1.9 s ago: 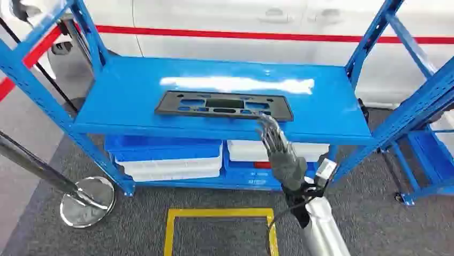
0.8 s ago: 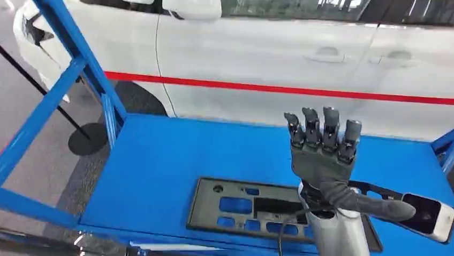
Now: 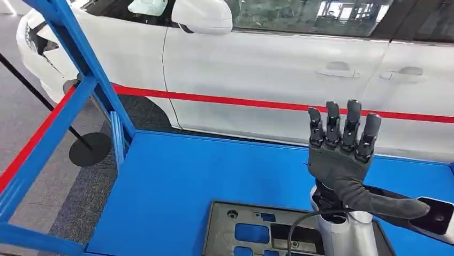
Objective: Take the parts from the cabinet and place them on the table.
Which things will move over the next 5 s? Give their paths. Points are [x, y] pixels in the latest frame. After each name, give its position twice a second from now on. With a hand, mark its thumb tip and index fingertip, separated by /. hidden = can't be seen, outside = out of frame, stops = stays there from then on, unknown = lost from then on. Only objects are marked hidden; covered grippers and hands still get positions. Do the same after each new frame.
black license plate holder: [299, 243] [279, 222] [285, 195] [278, 186] [273, 180] [265, 177] [277, 177] [265, 176] [275, 173] [263, 173] [276, 171]
right robot hand: [428, 209]/[375, 115] [431, 211]/[377, 117] [422, 205]/[369, 111] [311, 198]/[290, 120] [264, 196]/[275, 126] [264, 197]/[289, 131] [282, 220]/[299, 173] [287, 231]/[282, 194] [258, 233]/[245, 202] [242, 215]/[232, 185] [228, 205]/[219, 173]

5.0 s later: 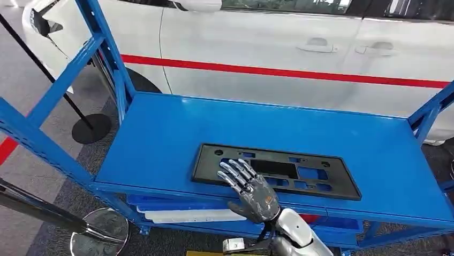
black license plate holder: [276, 171] [270, 171] [283, 165] [303, 159] [309, 159] [309, 156] [306, 152] [304, 162] [303, 172] [296, 173] [283, 161]
right robot hand: [228, 205]/[219, 173] [222, 194]/[206, 162] [232, 171]/[220, 146] [251, 157]/[245, 143] [257, 158]/[253, 147] [258, 156]/[254, 145] [264, 153]/[260, 141] [287, 156]/[287, 141] [309, 159]/[314, 141] [316, 155]/[322, 139] [298, 141]/[301, 133]

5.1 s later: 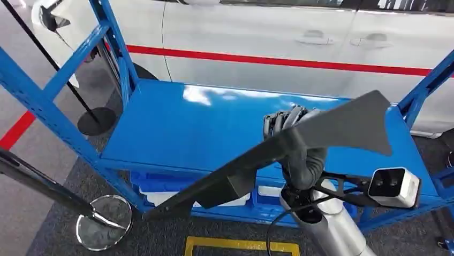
black license plate holder: [280, 159] [291, 174] [312, 230] [310, 223] [309, 216] [305, 200] [330, 230] [337, 237] [337, 239] [334, 232] [321, 210]
right robot hand: [294, 138]/[297, 132] [305, 157]/[295, 147] [332, 211]/[317, 201] [333, 205]/[324, 194] [335, 200]/[331, 187] [332, 184]/[326, 169] [346, 209]/[343, 195] [362, 224]/[359, 210] [361, 230]/[358, 216] [362, 223]/[360, 209] [346, 198]/[343, 184]

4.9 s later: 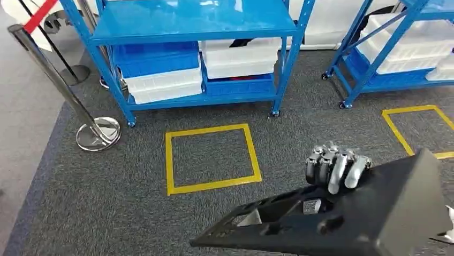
black license plate holder: [326, 211] [302, 206] [298, 180] [300, 180] [303, 179] [300, 172] [287, 170] [282, 167] [278, 170] [283, 185] [292, 199]
right robot hand: [351, 200]/[350, 186] [325, 192]/[316, 178] [314, 168]/[315, 153] [322, 169]/[320, 153] [327, 170]/[323, 154] [319, 163]/[318, 149] [304, 160]/[306, 145] [298, 158]/[301, 141] [295, 161]/[298, 142] [306, 174]/[305, 156] [317, 188]/[313, 172]

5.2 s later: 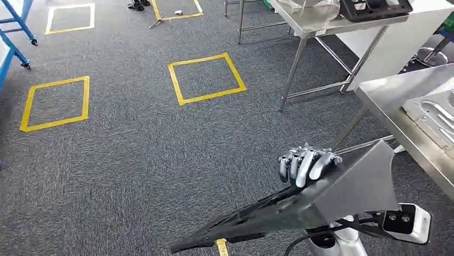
black license plate holder: [294, 203] [302, 217] [303, 204] [305, 193] [302, 188] [305, 192] [309, 199] [311, 196] [304, 182] [298, 182] [289, 182]
right robot hand: [319, 193]/[314, 178] [321, 209]/[315, 194] [324, 196]/[318, 181] [326, 185]/[321, 169] [322, 180]/[319, 164] [323, 184]/[320, 168] [327, 191]/[322, 175] [330, 189]/[326, 174] [320, 175]/[318, 160] [313, 176]/[309, 161] [303, 175]/[301, 160]

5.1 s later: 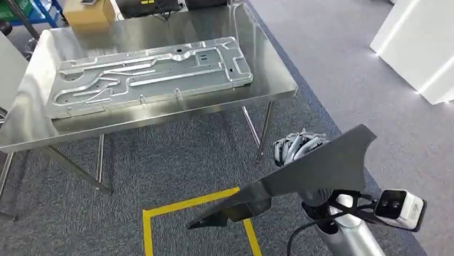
black license plate holder: [287, 182] [291, 170] [291, 167] [297, 167] [306, 119] [315, 59] [314, 18] [287, 62] [311, 111] [305, 117] [309, 120]
right robot hand: [302, 175]/[299, 160] [302, 163]/[302, 148] [302, 158]/[305, 142] [308, 159]/[311, 144] outside outside outside [267, 54]/[260, 37] [258, 96]/[255, 82] [240, 98]/[234, 71] [230, 86]/[210, 57]

